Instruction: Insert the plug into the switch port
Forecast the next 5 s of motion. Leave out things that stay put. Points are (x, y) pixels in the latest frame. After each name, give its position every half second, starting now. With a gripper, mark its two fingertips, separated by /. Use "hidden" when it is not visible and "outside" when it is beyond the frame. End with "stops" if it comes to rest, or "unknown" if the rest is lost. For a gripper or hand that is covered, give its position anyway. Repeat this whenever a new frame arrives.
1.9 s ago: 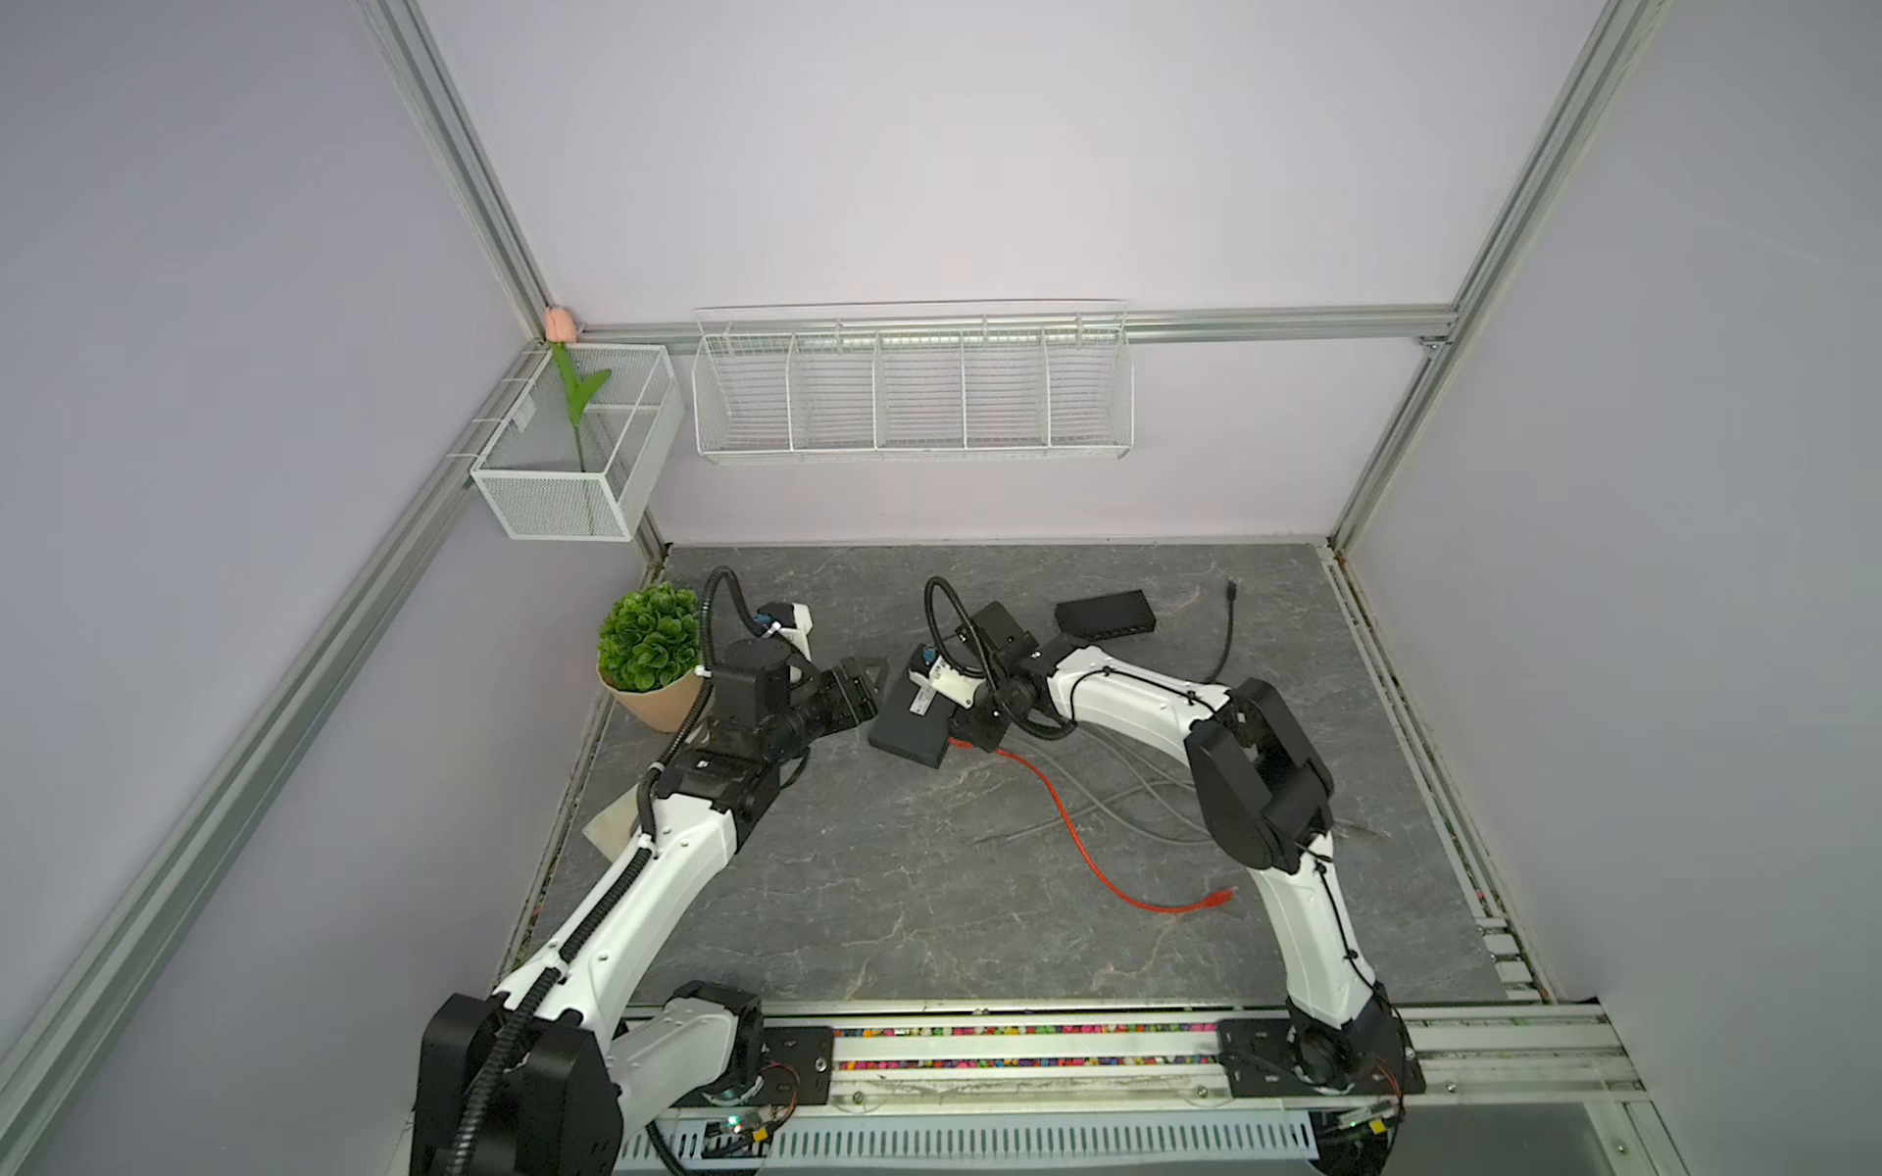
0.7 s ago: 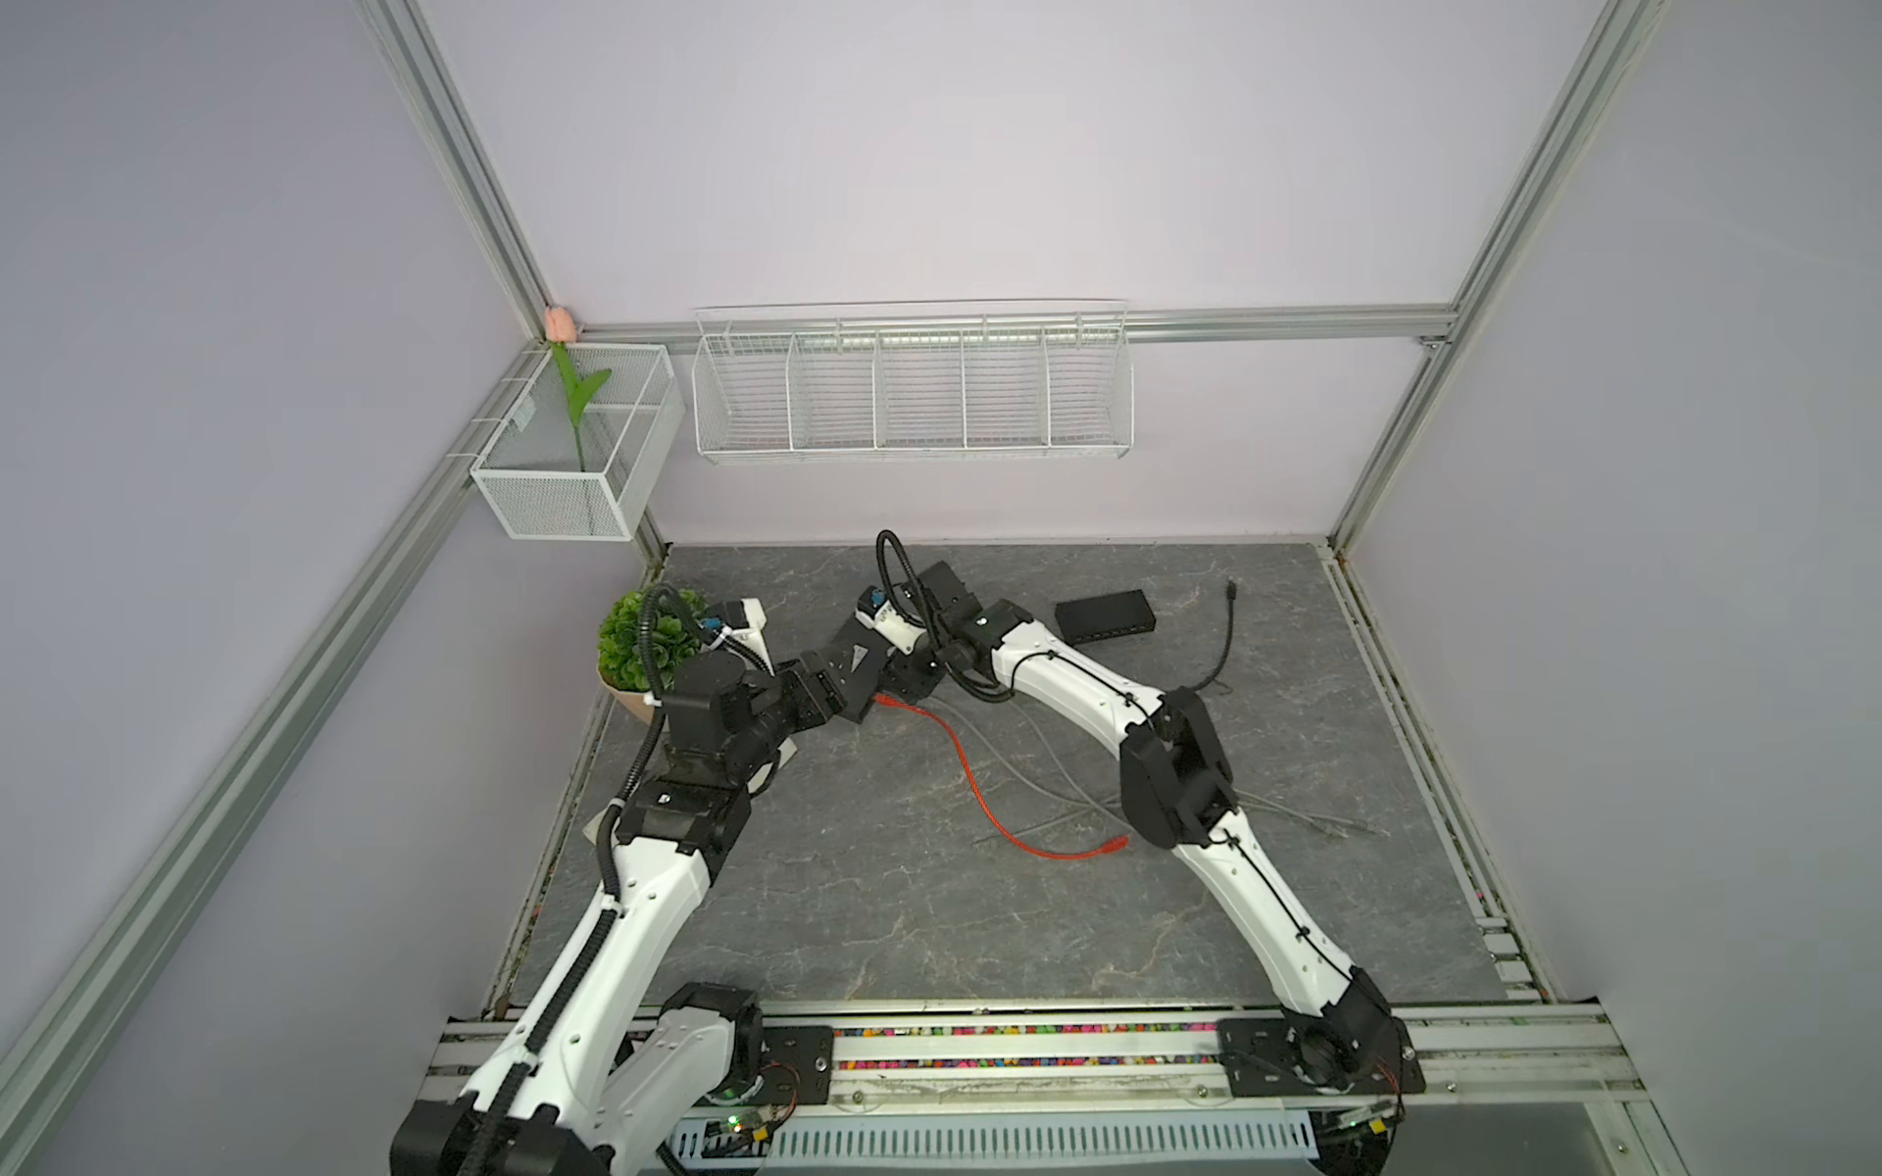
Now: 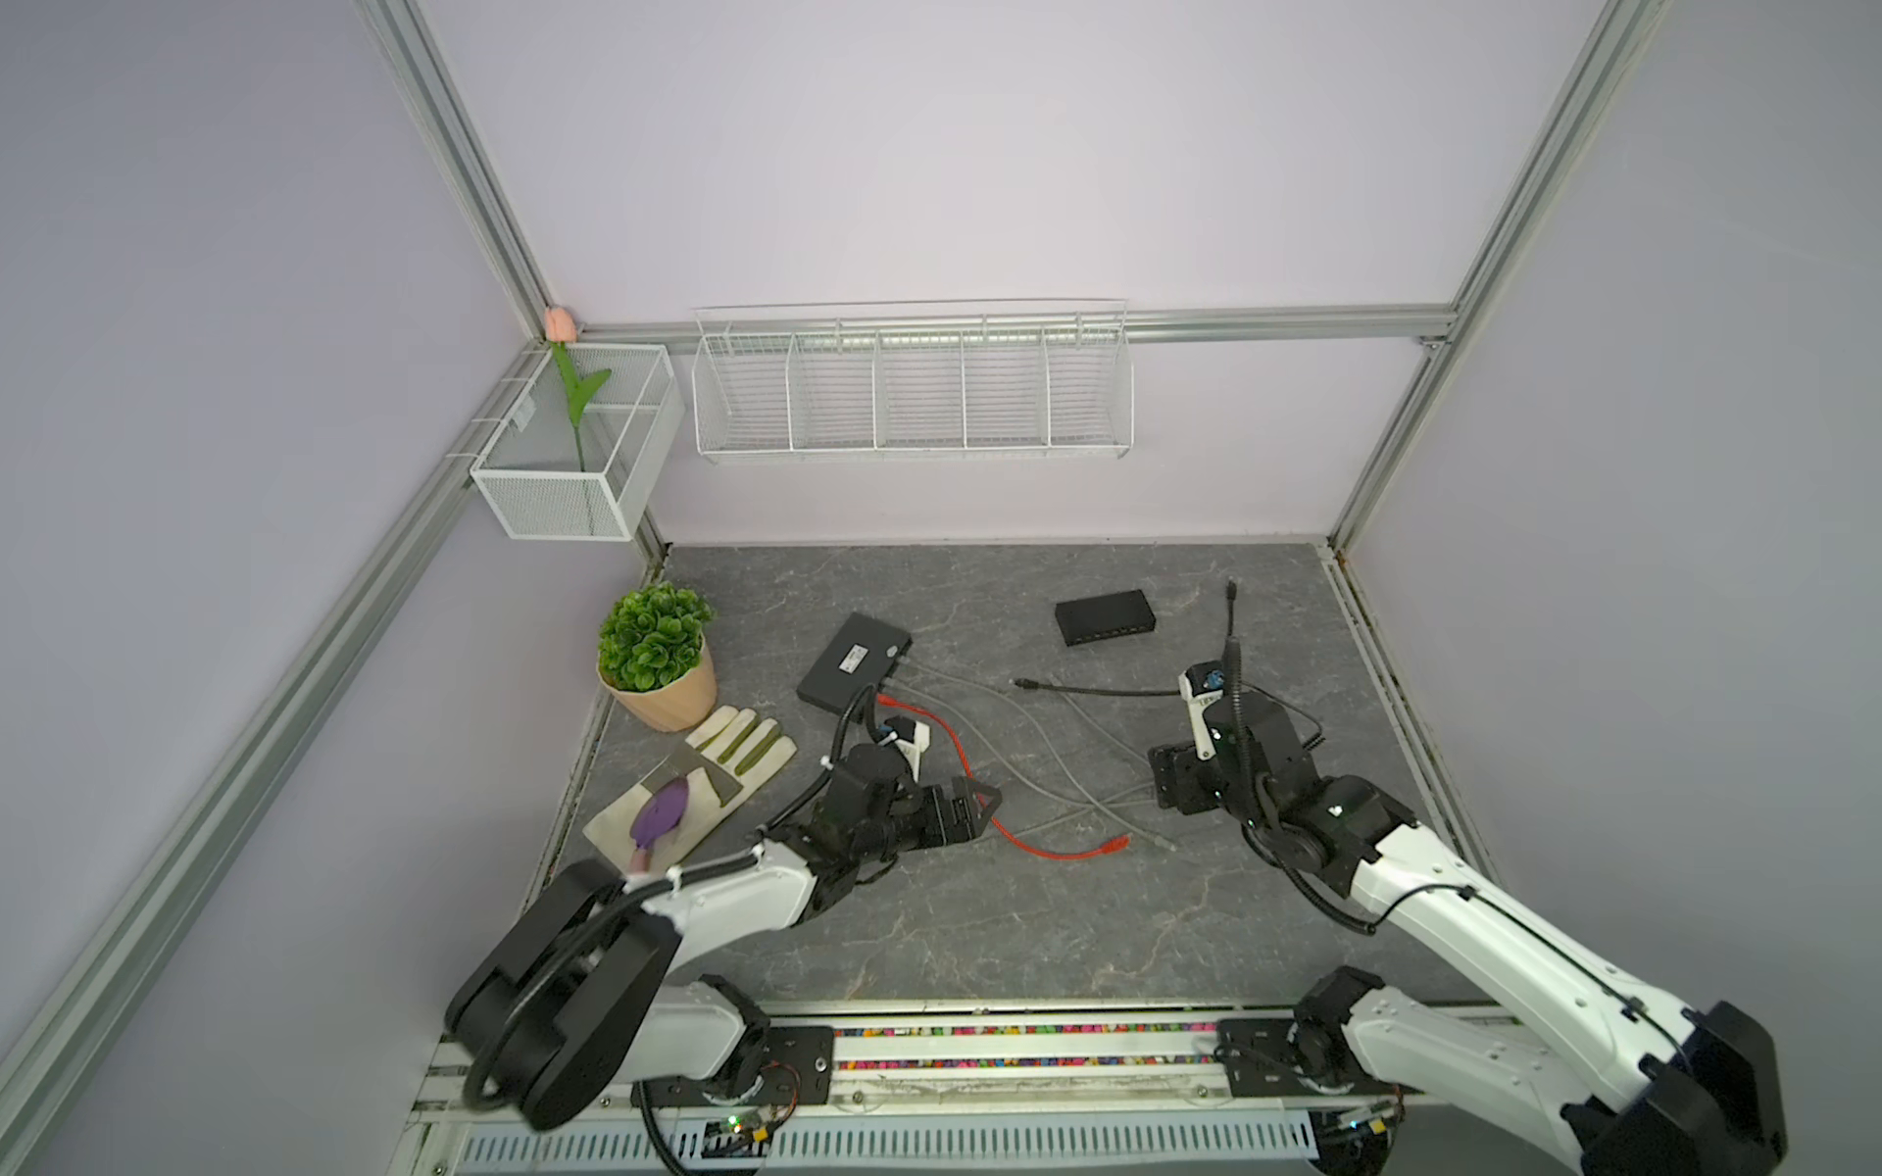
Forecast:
dark grey network switch: (856, 664) (856, 664) (844, 650) (771, 626) (744, 621) stops
red ethernet cable: (979, 797) (1015, 773) (1023, 706) (922, 623) (896, 624) (898, 638) stops
black cable: (1159, 685) (1159, 685) (1159, 685) (1156, 677) (1153, 674) (1153, 673) (1153, 657) (1179, 663) (1218, 679) stops
grey ethernet cable: (1165, 788) (1165, 794) (1147, 782) (1134, 754) (1125, 747) (1123, 745) (1160, 758) (1205, 796) (1175, 806) (1151, 791) (1124, 774)
grey ethernet cable: (1147, 806) (1147, 806) (1141, 788) (1125, 759) stops
pair of short grey cables: (1032, 756) (1050, 747) (1047, 700) (954, 619) (913, 614) (919, 625) stops
left gripper: (997, 791)/(985, 823) (1070, 723)/(1059, 738) (1029, 653)/(1020, 667) (931, 570)/(924, 590) (884, 556)/(891, 589) (887, 612)/(882, 655) (907, 610)/(895, 653) (949, 564)/(938, 597) (976, 534)/(964, 556) (1001, 538)/(982, 563) (1024, 550)/(996, 583)
right gripper: (1150, 756)/(1156, 800) (1156, 753)/(1167, 803) (1156, 741)/(1165, 794) (1122, 754)/(1133, 799) (1067, 728)/(1081, 761) (1067, 717)/(1081, 746) (1097, 714)/(1112, 737) (1141, 720)/(1152, 739) (1102, 700)/(1114, 714) (1078, 684)/(1092, 695) (1065, 670)/(1079, 682)

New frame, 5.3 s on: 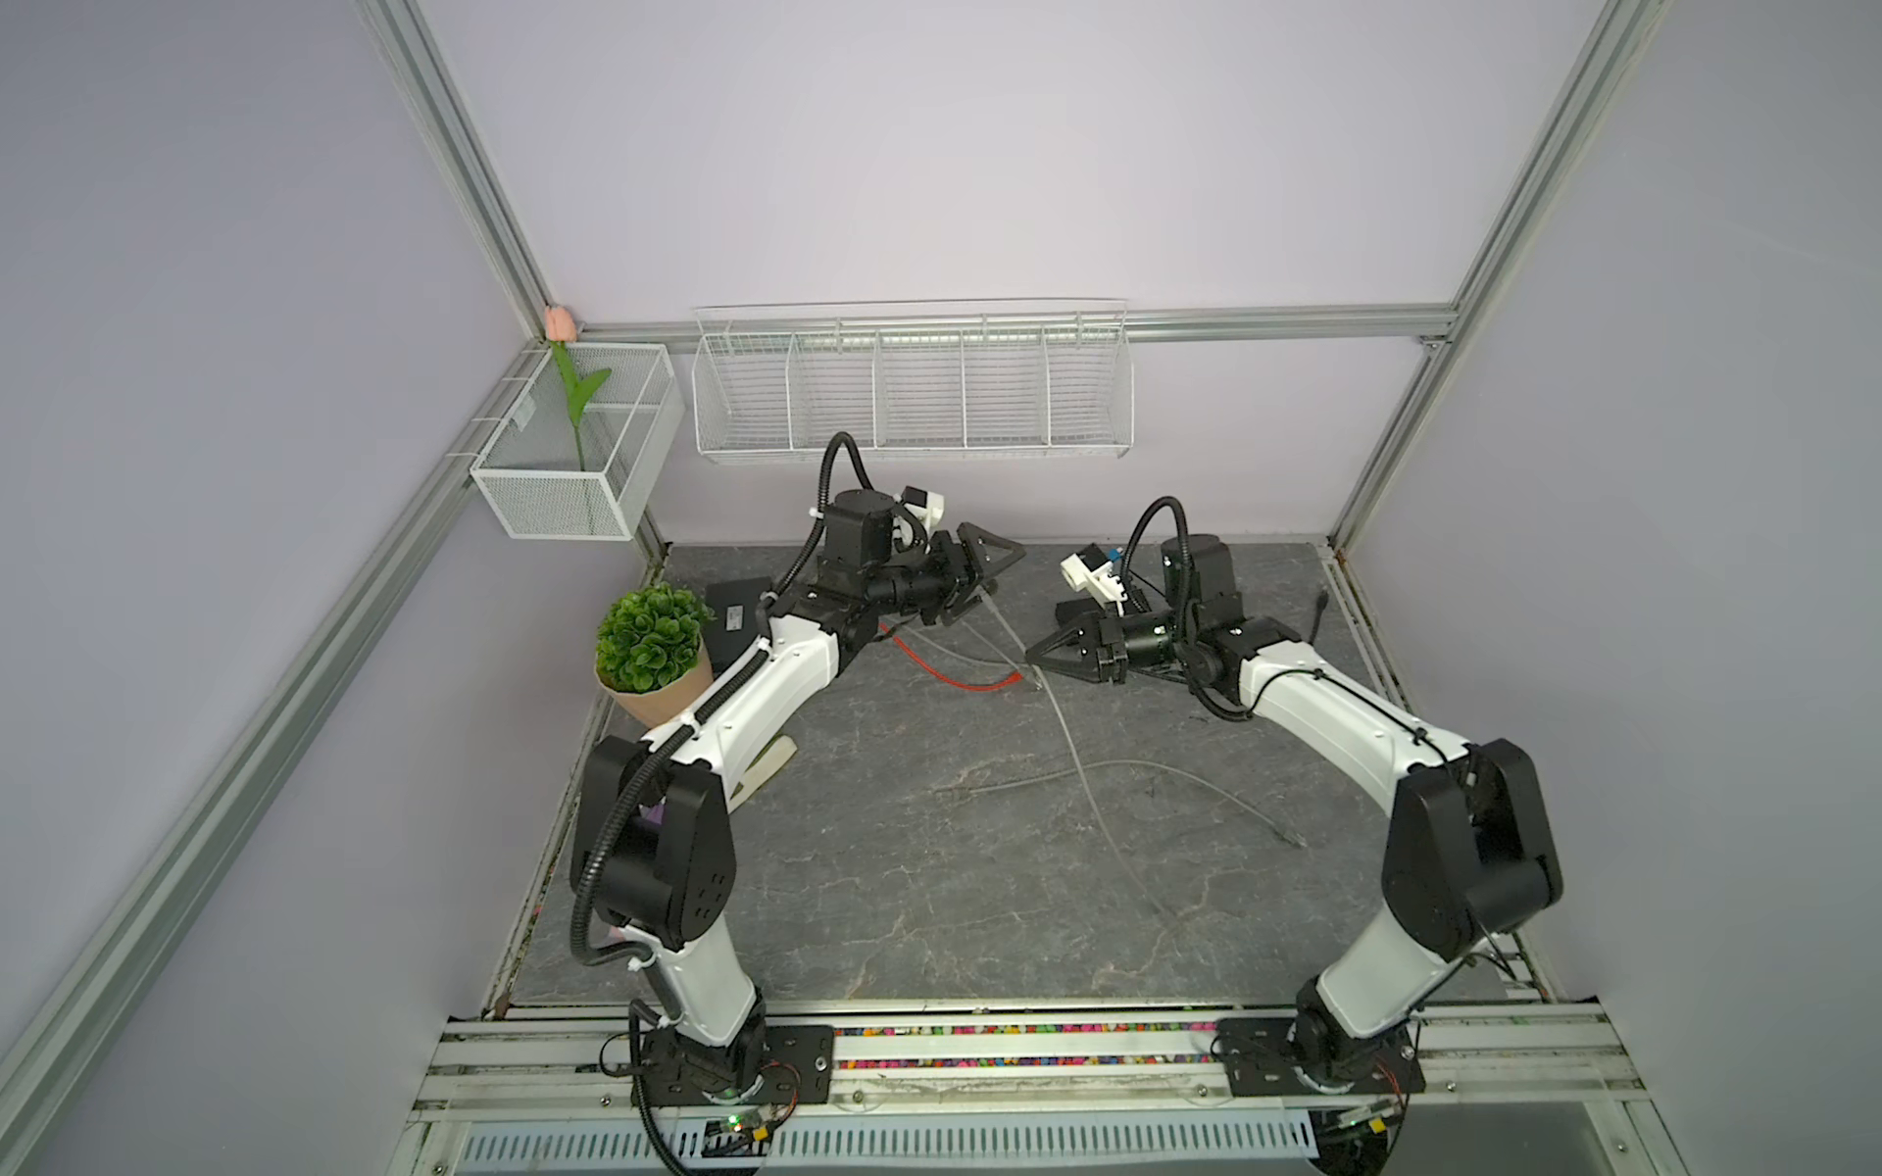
grey ethernet cable: (1076, 761) (1075, 741) (1078, 724) (1075, 724) (1049, 740) (1023, 785) stops
left gripper: (1026, 550)/(994, 585) (1015, 560)/(996, 581) (1000, 555)/(984, 574) (976, 548)/(964, 569) (959, 543)/(948, 574) (932, 523)/(909, 564) (800, 588)/(791, 623) (776, 676)/(764, 709) (771, 694)/(759, 728) stops
right gripper: (1026, 653)/(1038, 664) (1022, 630)/(1035, 643) (1032, 620)/(1053, 645) (1028, 625)/(1065, 664) (989, 630)/(1031, 662) (1000, 656)/(1029, 661) (941, 761)/(976, 764) (862, 776)/(897, 788) (862, 809)/(898, 817) (866, 806)/(899, 817) (889, 813)/(926, 824)

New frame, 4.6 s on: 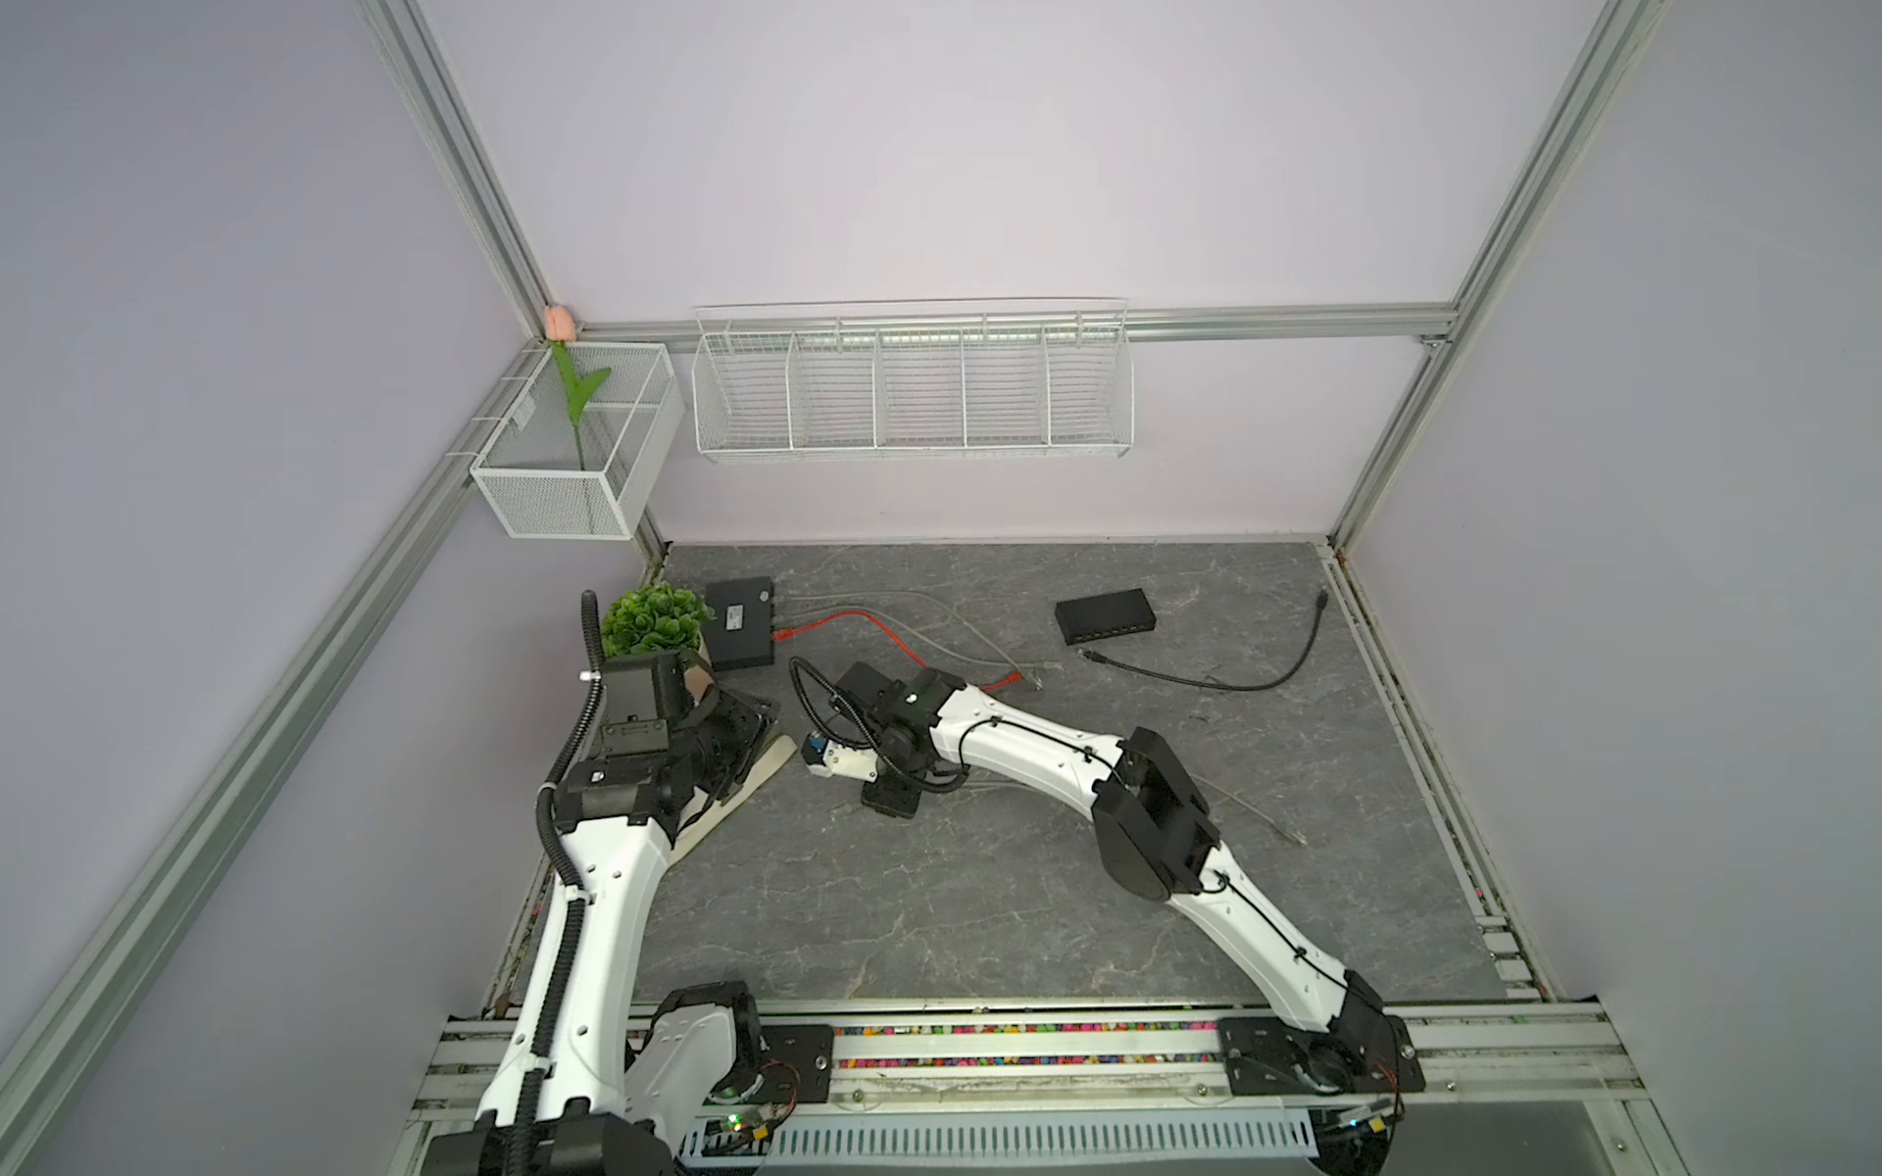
grey ethernet cable: (1023, 785) (1035, 785) (1048, 785) (1063, 805) (1081, 838) (1099, 855) (1103, 853) (1103, 853) (1103, 853) (1145, 838) (1180, 803)
left gripper: (773, 706)/(759, 738) (773, 706)/(759, 738) (773, 703)/(759, 738) (773, 701)/(759, 736) (773, 698)/(761, 734) (773, 697)/(762, 732) (773, 695)/(762, 730) (773, 694)/(762, 729) (773, 694)/(762, 729) (840, 617)/(826, 648) (962, 543)/(946, 566)
right gripper: (867, 806)/(900, 817) (894, 814)/(932, 826) (886, 779)/(926, 793) (896, 771)/(935, 786) (919, 782)/(955, 798) (950, 786)/(985, 804) (931, 752)/(968, 767) (905, 754)/(943, 769) (899, 769)/(935, 784) (985, 704)/(1013, 723) (1110, 624)/(1129, 643)

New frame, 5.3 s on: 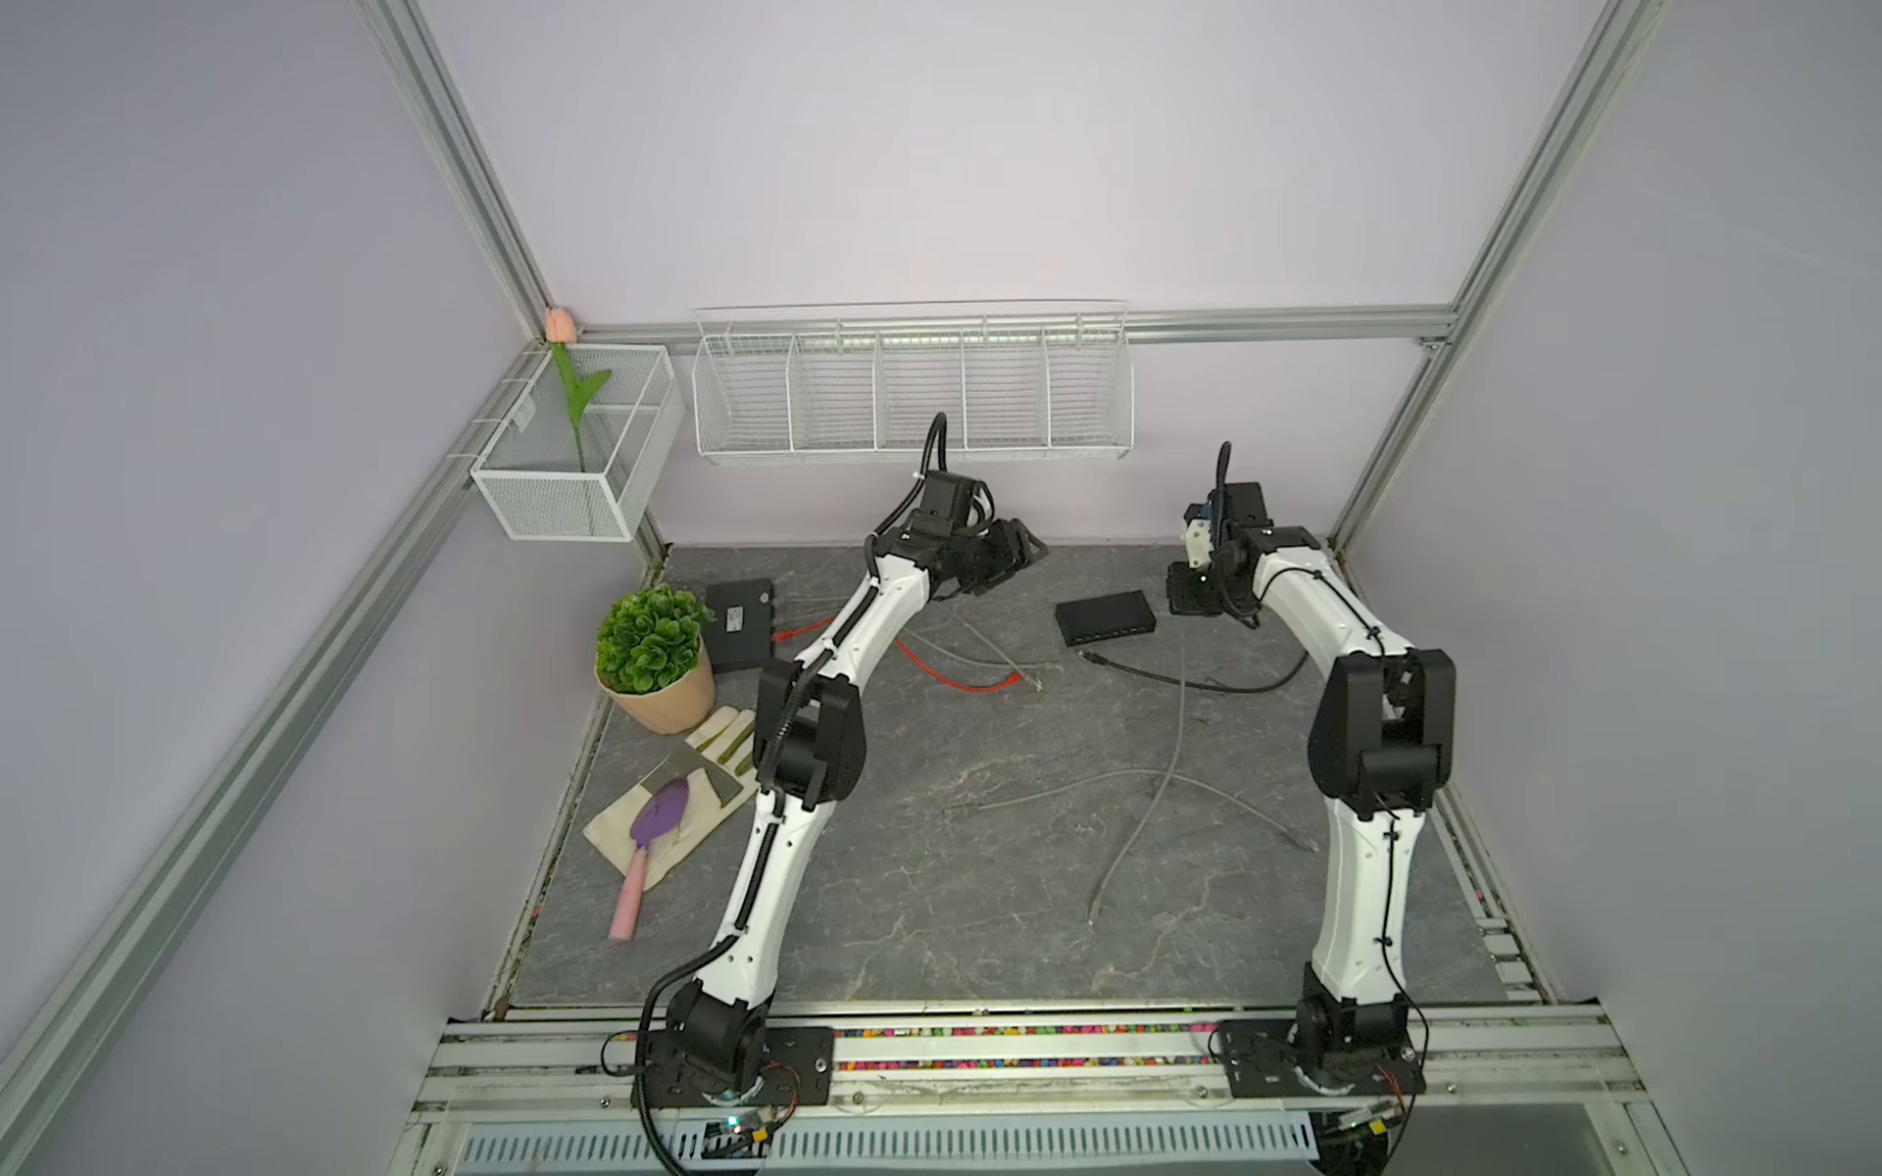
small black network switch: (1106, 617) (1106, 617) (1073, 623) (1046, 653) (1050, 670) stops
grey ethernet cable: (1167, 773) (1153, 735) (1141, 747) (1129, 791) (1164, 828) (1188, 850) (1196, 862) (1167, 851) stops
left gripper: (1047, 547)/(1029, 564) (1053, 547)/(1035, 564) (1053, 573)/(1029, 597) (1048, 605)/(1019, 629) (1054, 628)/(1022, 652) stops
right gripper: (1170, 603)/(1185, 614) (1153, 582)/(1167, 594) (1120, 603)/(1135, 614) (1096, 635)/(1111, 646) (1122, 653)/(1139, 662) (1120, 684)/(1138, 692) (1110, 710)/(1127, 719) (1103, 701)/(1120, 709) stops

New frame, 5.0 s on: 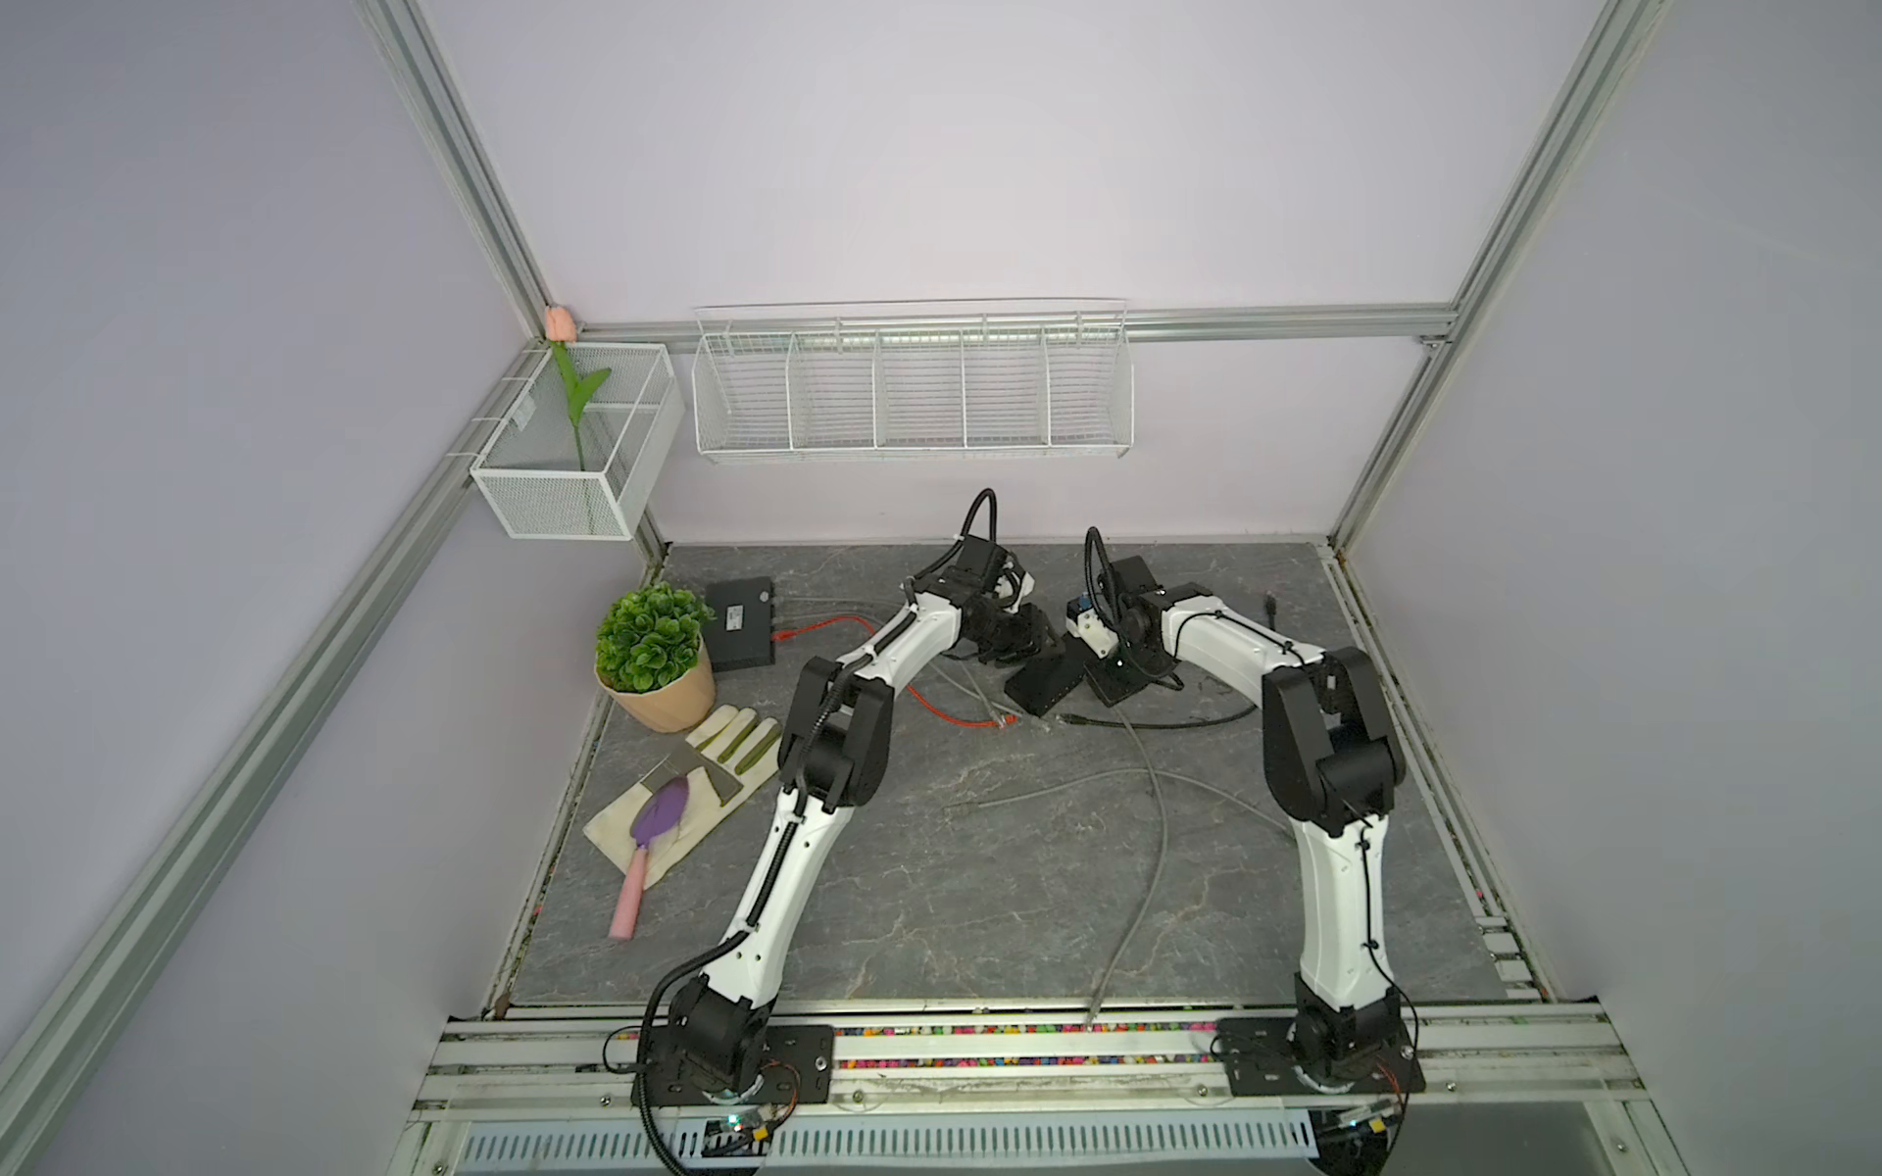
right gripper: (1097, 697)/(1115, 706) (1095, 699)/(1112, 708) (1091, 700)/(1109, 709) (1086, 702)/(1103, 711) (1080, 703)/(1097, 711) (1073, 697)/(1090, 708) (1071, 689)/(1088, 699) (1066, 681)/(1083, 690) stops

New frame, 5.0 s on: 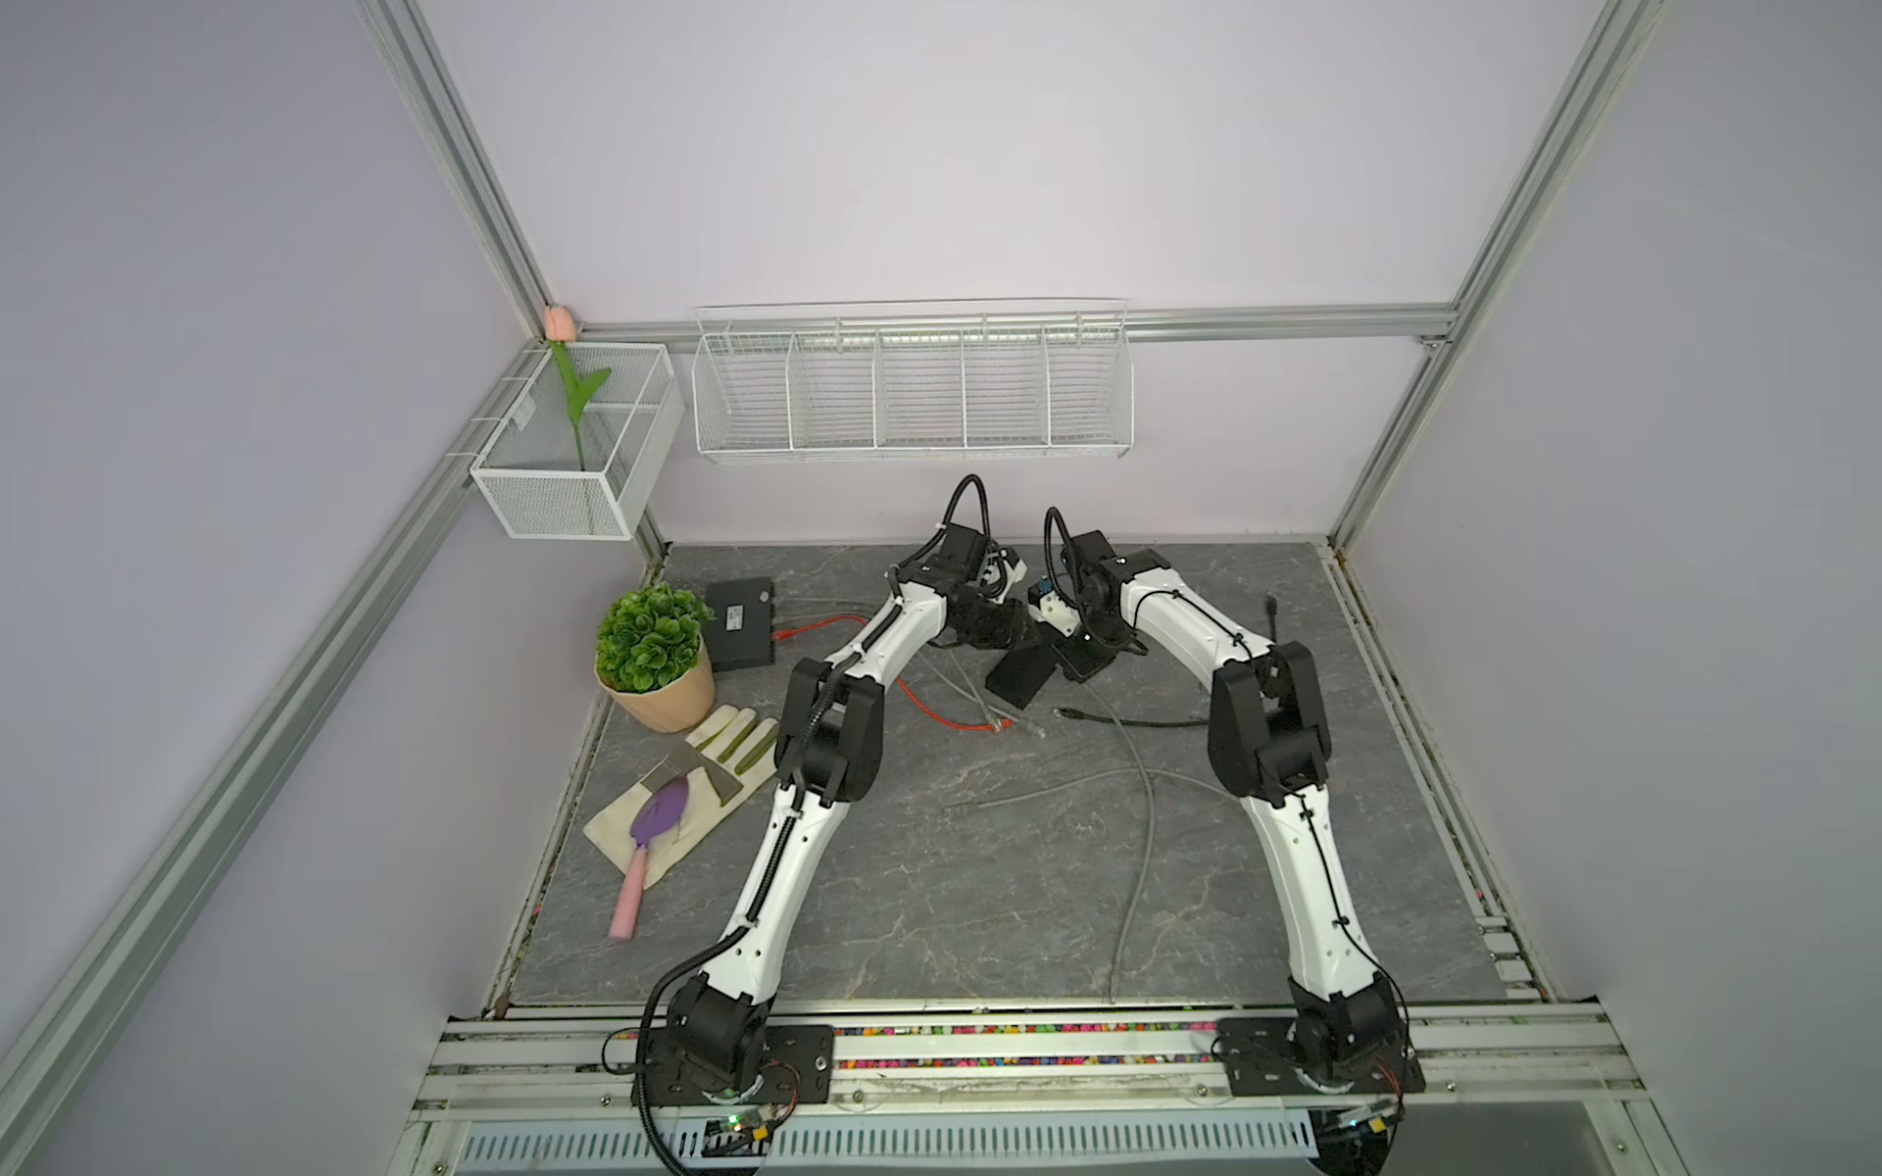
small black network switch: (1026, 667) (1027, 668) (1032, 677) (1053, 703) (1067, 720) stops
grey ethernet cable: (1147, 826) (1148, 829) (1153, 848) (1156, 877) (1159, 897) stops
left gripper: (1035, 623)/(1006, 647) (1036, 624)/(1007, 648) (1044, 632)/(1014, 656) (1065, 657)/(1036, 679) (1079, 673)/(1050, 694) stops
right gripper: (1062, 673)/(1079, 682) (1062, 674)/(1079, 683) (1064, 681)/(1082, 693) (1084, 692)/(1101, 706) (1101, 713)/(1119, 727) (1114, 751)/(1132, 763) (1115, 759)/(1135, 771) (1115, 756)/(1132, 768) (1112, 750)/(1132, 762) (1114, 742)/(1134, 754) (1104, 719)/(1124, 731)

